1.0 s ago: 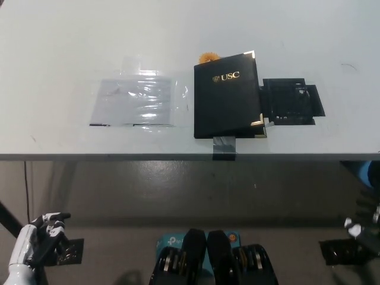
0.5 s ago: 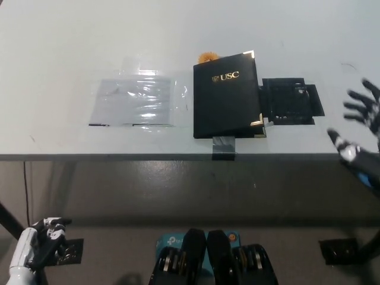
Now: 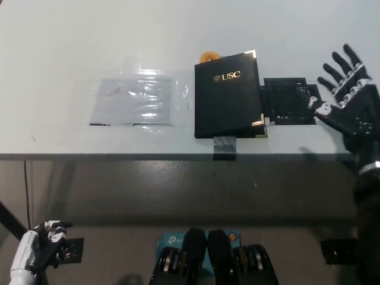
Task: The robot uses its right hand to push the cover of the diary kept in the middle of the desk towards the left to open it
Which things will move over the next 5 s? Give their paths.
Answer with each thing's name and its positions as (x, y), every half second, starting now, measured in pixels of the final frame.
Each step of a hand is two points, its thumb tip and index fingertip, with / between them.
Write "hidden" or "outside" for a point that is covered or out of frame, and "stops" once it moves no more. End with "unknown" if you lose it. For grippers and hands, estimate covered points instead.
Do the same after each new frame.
black USC diary: (229, 97) (229, 97) (229, 97) (229, 97) (227, 93) (223, 93) (198, 94) (185, 100) (188, 99) (194, 97) (194, 96)
left hand: (62, 227)/(73, 224) (67, 227)/(77, 222) (69, 226)/(80, 224) (74, 226)/(84, 220) (82, 224)/(92, 219) (83, 221)/(94, 216) (87, 220)/(98, 218) (97, 213)/(108, 207) (102, 216)/(113, 214) (103, 223)/(113, 218) (104, 228)/(115, 224)
right hand: (301, 91)/(318, 79) (286, 98)/(292, 102) (257, 112)/(256, 130) (235, 112)/(237, 131) (203, 97)/(214, 115) (164, 94)/(194, 72) (168, 151)/(194, 101) (161, 162)/(164, 107) (162, 169)/(159, 113) (159, 158)/(175, 102) (180, 137)/(203, 87)

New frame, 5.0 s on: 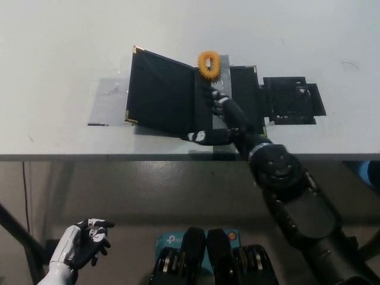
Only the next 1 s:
left hand: (104, 228)/(115, 224) (99, 228)/(109, 223) (90, 230)/(101, 225)
right hand: (180, 137)/(203, 87) (263, 137)/(281, 126) outside

